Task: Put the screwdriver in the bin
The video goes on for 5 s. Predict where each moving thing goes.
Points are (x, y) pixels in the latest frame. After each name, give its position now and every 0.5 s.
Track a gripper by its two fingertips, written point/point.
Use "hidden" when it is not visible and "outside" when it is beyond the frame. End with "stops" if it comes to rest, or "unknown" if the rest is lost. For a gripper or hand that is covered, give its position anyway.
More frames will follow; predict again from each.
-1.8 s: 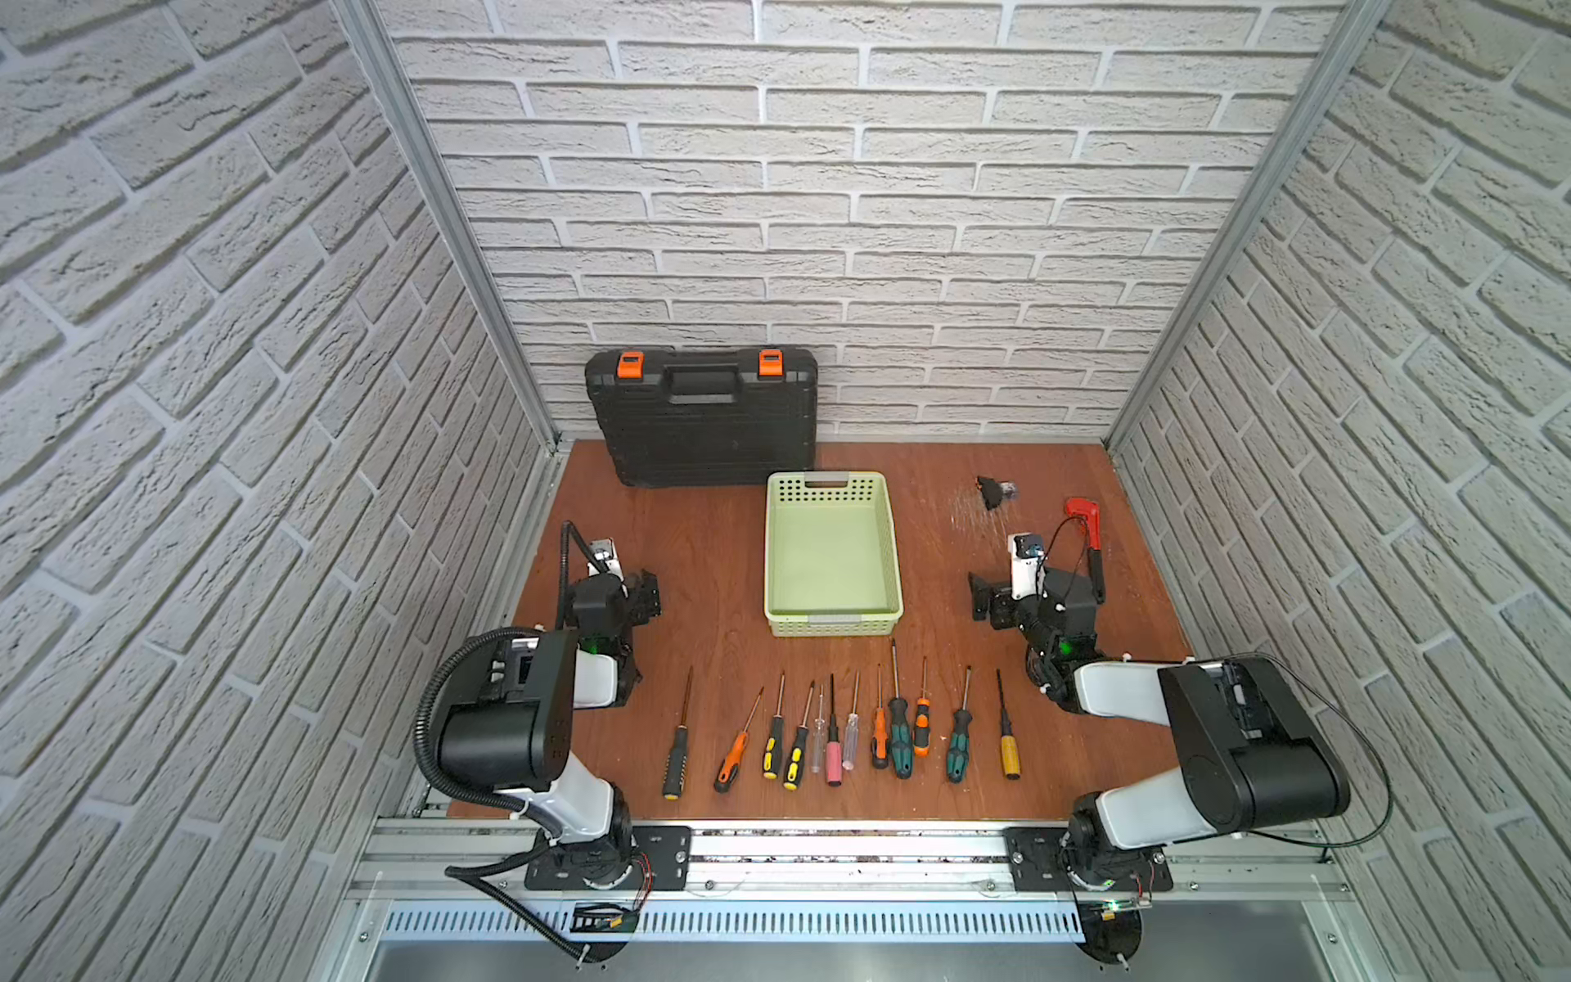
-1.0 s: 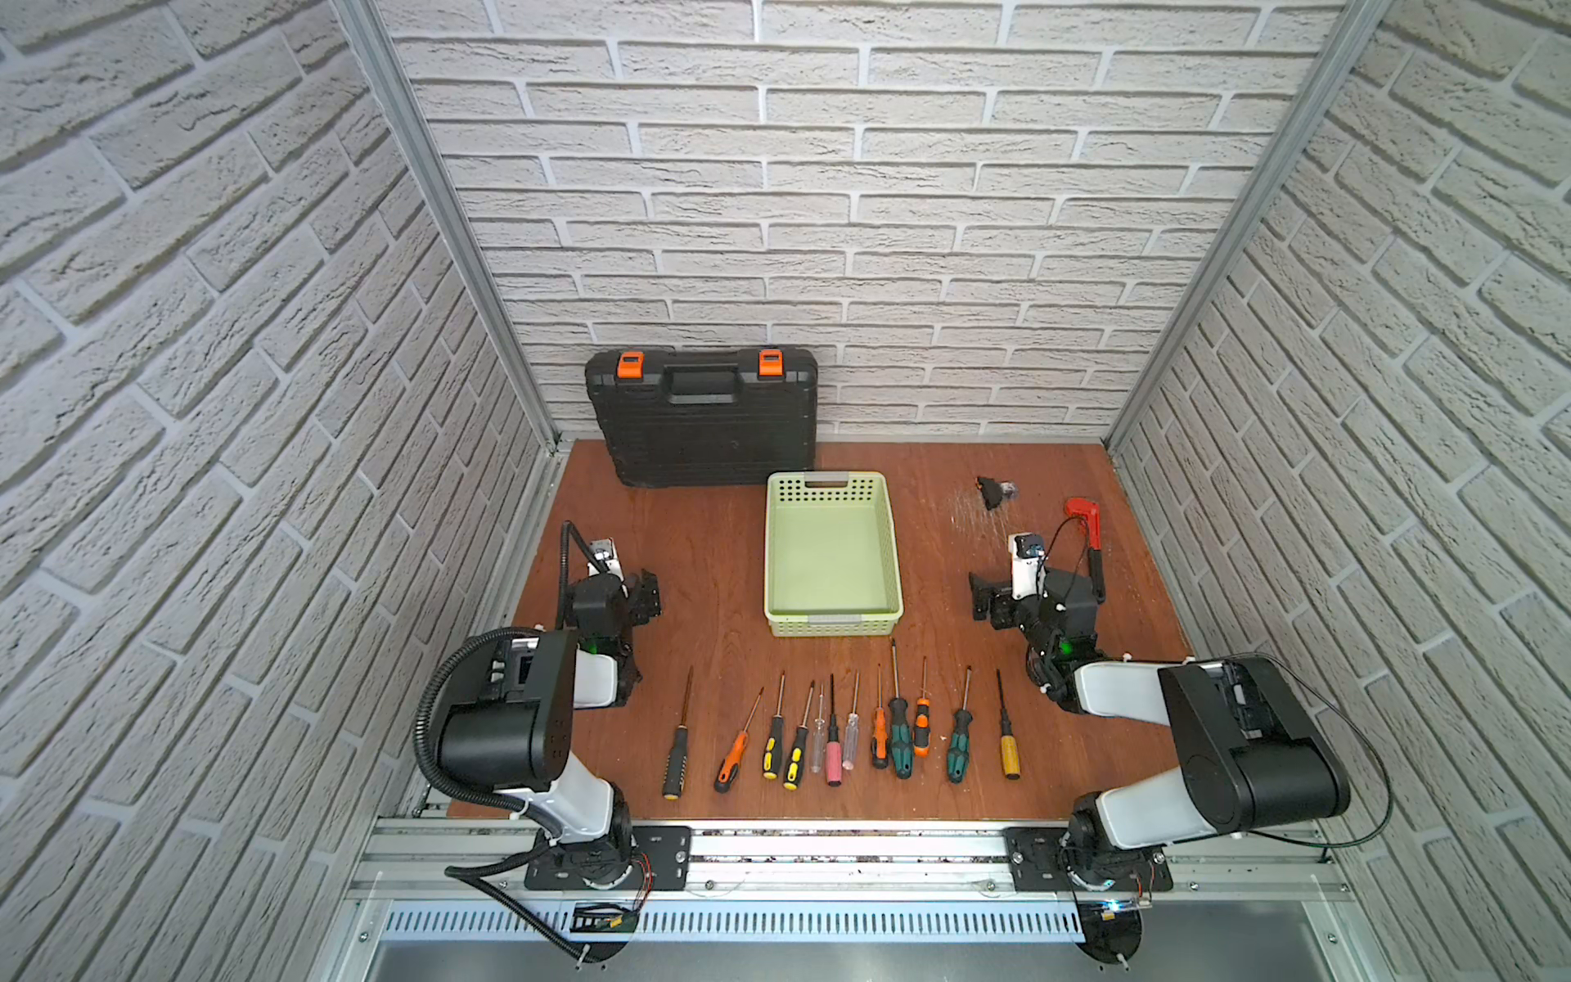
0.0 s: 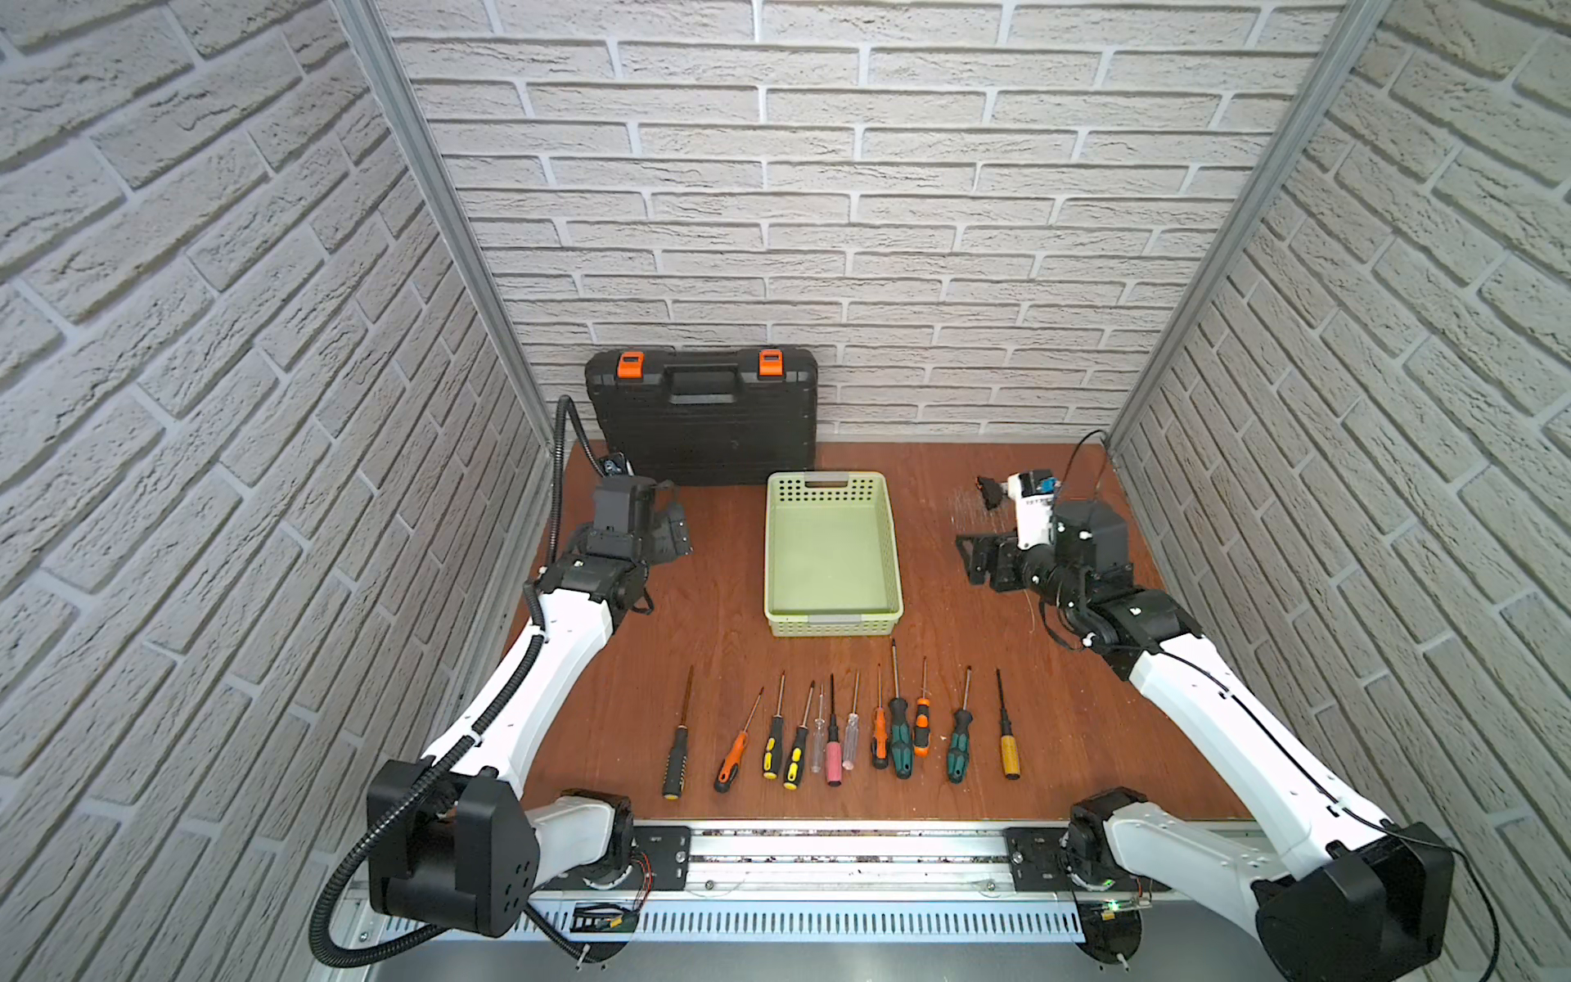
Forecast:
black screwdriver with yellow end cap: (678, 739) (678, 739) (678, 739) (681, 741) (685, 739) (762, 579) (805, 529) (813, 549) stops
robot's left gripper: (607, 533)/(670, 519) (652, 617)/(709, 606) (666, 724)/(710, 711) (668, 763)/(700, 752) (678, 762)/(694, 756) (752, 585)/(769, 581) (808, 540)/(823, 538) (817, 563)/(831, 561) (809, 574)/(823, 573) (804, 571)/(826, 569) (787, 536)/(820, 533)
robot's right gripper: (958, 539)/(1010, 533) (924, 600)/(972, 589) (911, 614)/(957, 604) (895, 603)/(937, 594) (892, 584)/(934, 575) (911, 585)/(954, 576) (944, 585)/(990, 577) (955, 605)/(1001, 598) (949, 636)/(995, 631) (958, 651)/(1005, 647) (980, 675)/(1017, 676)

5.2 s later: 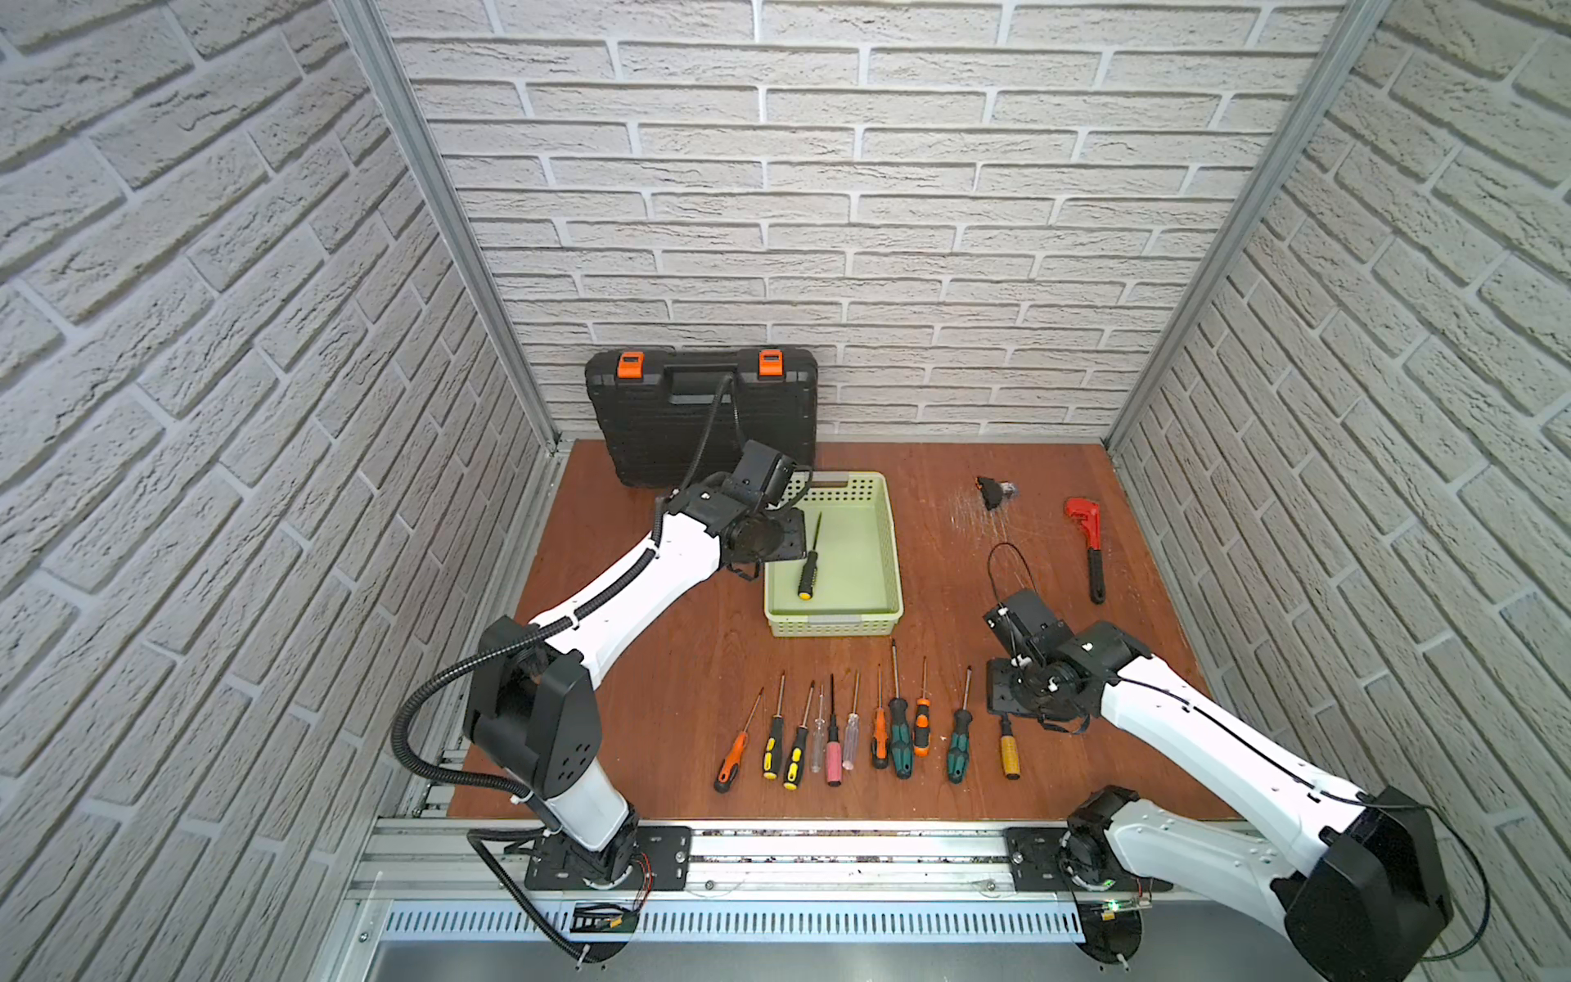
yellow-handled screwdriver: (1006, 729) (1006, 729) (1003, 727) (987, 672) (937, 581) (854, 547) (844, 557) (835, 567) stops
robot's left gripper: (770, 544)/(804, 541) (740, 547)/(775, 543) (710, 553)/(746, 545) (680, 547)/(717, 537) (650, 593)/(689, 581) (631, 619)/(672, 604) (639, 626)/(680, 612) (649, 622)/(690, 610) (700, 673)/(733, 667) (729, 738)/(762, 736) (713, 768)/(743, 766)
robot's right gripper: (991, 696)/(1030, 700) (998, 735)/(1031, 742) (987, 737)/(1008, 741) (993, 707)/(1004, 709) (903, 549)/(912, 551) (849, 553)/(857, 554) (832, 573)/(840, 574) (828, 571)/(844, 573) (821, 550)/(843, 551) (844, 548)/(865, 546) (839, 562)/(859, 561)

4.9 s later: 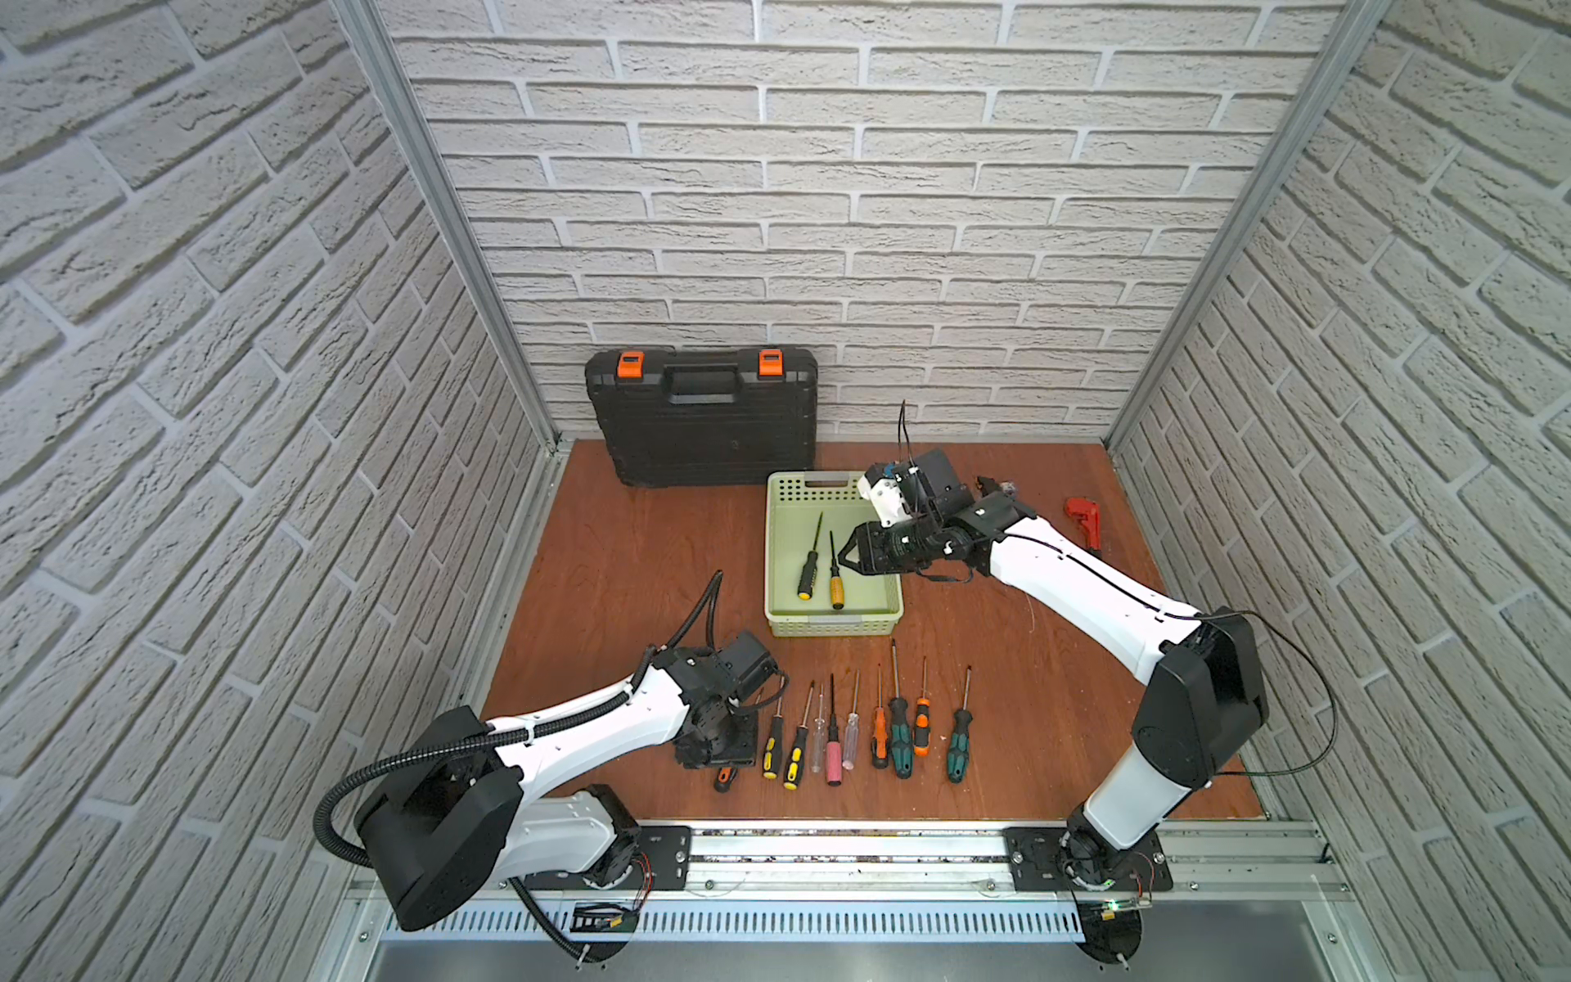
orange and black screwdriver: (734, 746) (738, 712) (744, 676) (760, 632) (776, 588) (789, 554) (792, 565) stops
robot's left gripper: (717, 760)/(749, 759) (725, 766)/(740, 764) (744, 652)/(760, 649) (803, 554)/(817, 555) (792, 566)/(804, 568) (784, 567)/(797, 569) (789, 581)/(801, 581) (786, 571)/(810, 572) (776, 561)/(804, 564) (746, 572)/(778, 573) (733, 578)/(765, 579)
robot's right gripper: (840, 560)/(860, 559) (838, 561)/(857, 561) (845, 557)/(863, 557) (879, 551)/(898, 550) (893, 575)/(913, 574) (897, 593)/(917, 592) (897, 594)/(919, 593) (911, 608)/(938, 606) (948, 689)/(975, 691) (945, 731)/(977, 736) (944, 735)/(965, 738)

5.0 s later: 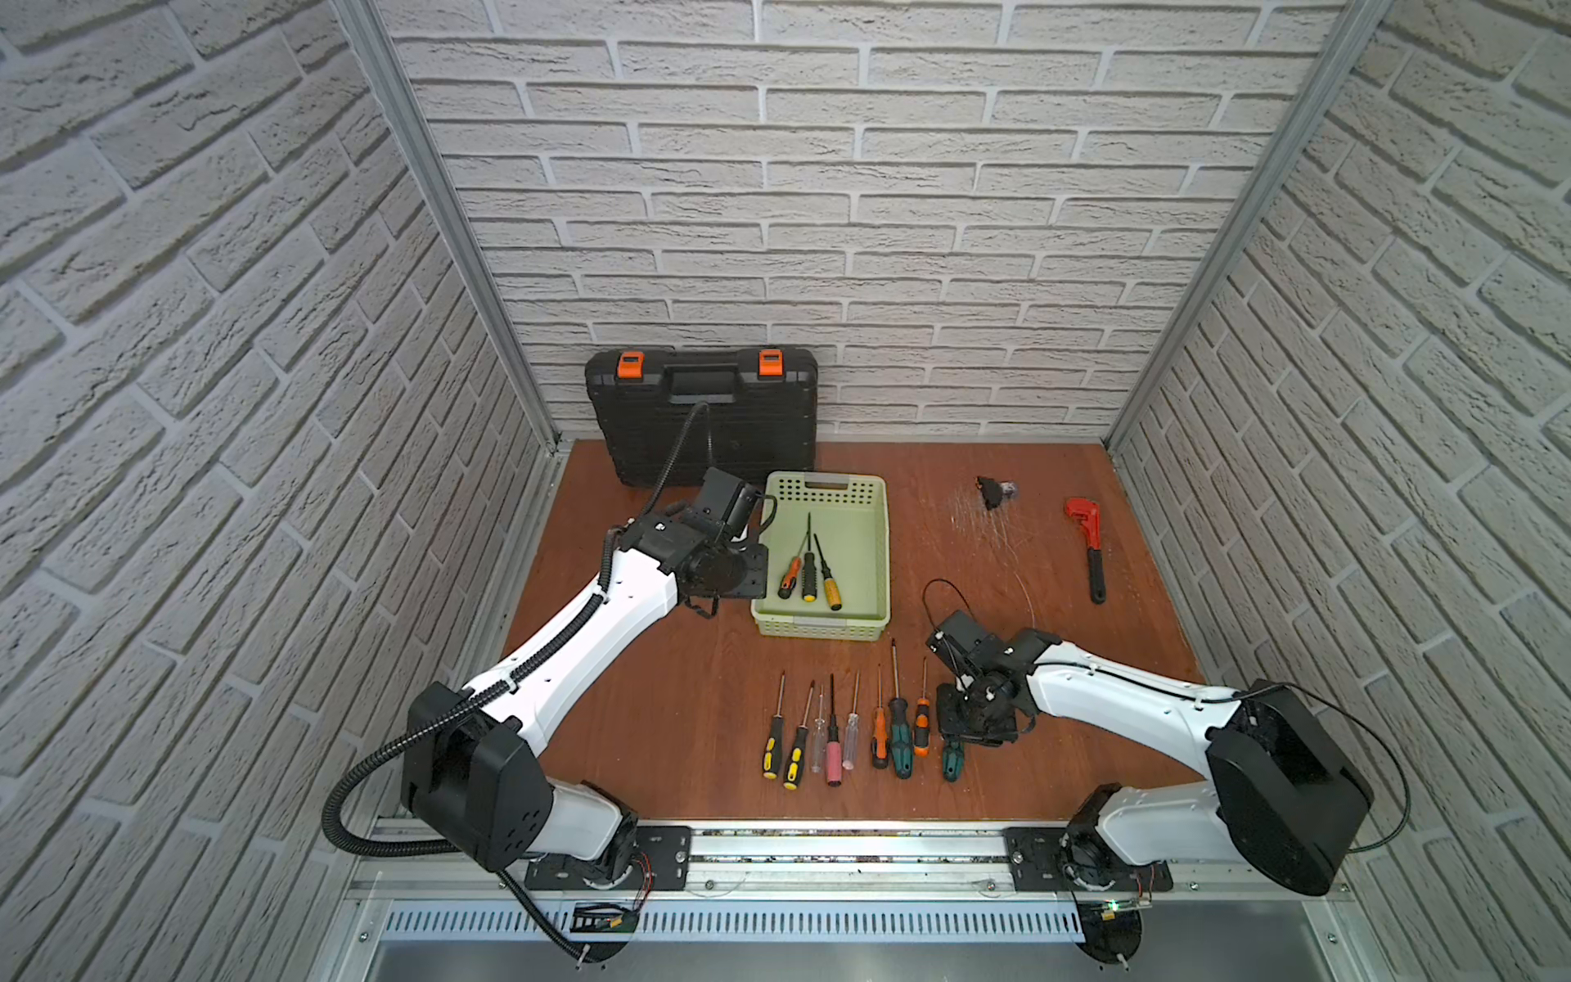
green and black screwdriver: (952, 732) (965, 719) (916, 602) (843, 558) (846, 570) stops
robot's left gripper: (732, 578)/(764, 578) (724, 579)/(756, 579) (693, 586)/(726, 584) (664, 605)/(700, 601) (656, 611)/(692, 606) (651, 610)/(687, 605) (654, 614)/(693, 609) (705, 677)/(736, 677) (745, 734)/(777, 737) (756, 746)/(787, 749) (762, 754)/(783, 756)
robot's right gripper: (944, 735)/(964, 738) (957, 729)/(973, 730) (898, 571)/(913, 570) (834, 554)/(846, 550) (841, 571)/(852, 568) (838, 579)/(850, 576) (832, 571)/(847, 568) (838, 541)/(856, 537) (871, 616)/(887, 612) (861, 609)/(876, 606) (862, 606)/(877, 603)

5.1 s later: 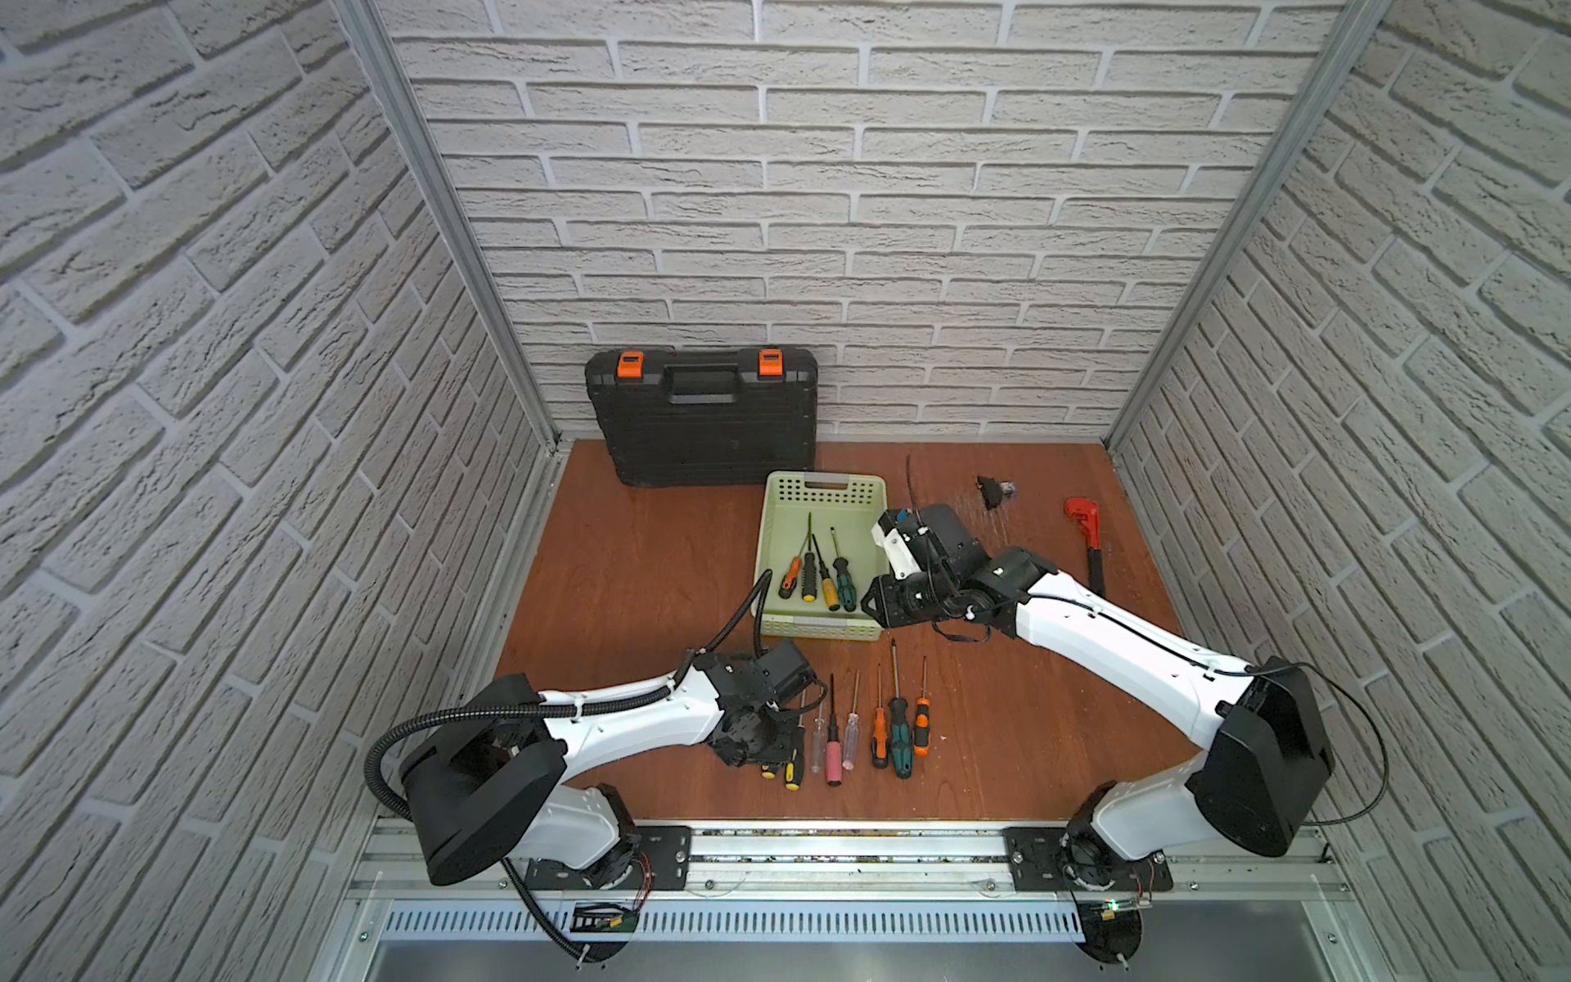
black and yellow screwdriver: (773, 732) (766, 719) (788, 555) (830, 547) (864, 555) (869, 566) stops
robot's left gripper: (765, 754)/(782, 755) (759, 739)/(774, 739) (795, 571)/(809, 569) (841, 564)/(854, 564) (866, 579)/(879, 579) (866, 591)/(879, 592) (859, 592)/(878, 592) (833, 559)/(855, 560) (755, 614)/(784, 612) (738, 613)/(768, 609) (735, 614)/(765, 610)
robot's right gripper: (862, 606)/(877, 604) (864, 603)/(879, 600) (864, 585)/(879, 583) (912, 589)/(930, 586) (925, 603)/(945, 600) (924, 626)/(944, 624) (919, 630)/(939, 628) (921, 668)/(951, 669) (908, 708)/(941, 711) (911, 720)/(941, 722) (913, 725)/(933, 726)

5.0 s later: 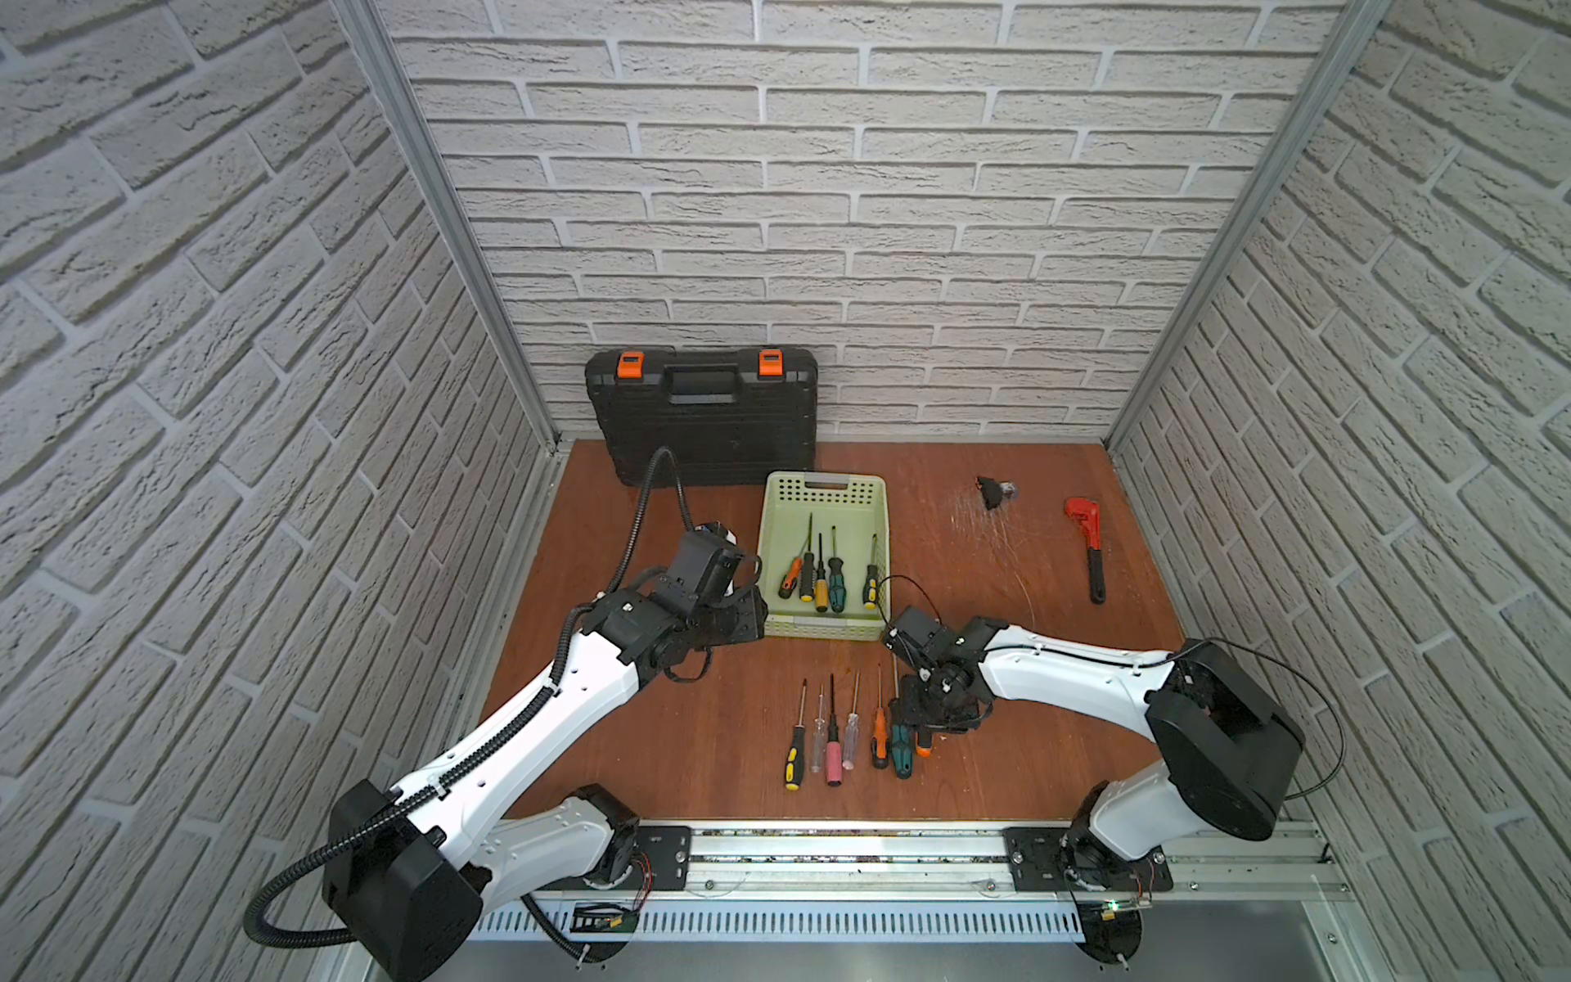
small orange screwdriver with black band: (923, 714) (928, 702) (919, 628) (849, 570) (847, 597) (847, 606) stops
robot's left gripper: (736, 614)/(765, 610) (712, 616)/(742, 611) (709, 612)/(739, 604) (690, 619)/(720, 609) (687, 624)/(717, 613) (686, 625)/(717, 614) (687, 625)/(717, 614) (686, 625)/(716, 615) (722, 669)/(750, 665) (764, 753)/(799, 757) (780, 764)/(809, 768)
robot's right gripper: (912, 724)/(933, 726) (923, 725)/(935, 725) (909, 619)/(921, 618) (839, 572)/(849, 571) (840, 580)/(850, 579) (840, 583)/(850, 582) (850, 583)/(861, 582) (846, 582)/(866, 581) (835, 547)/(856, 545) (850, 570)/(871, 566) (852, 581)/(871, 578)

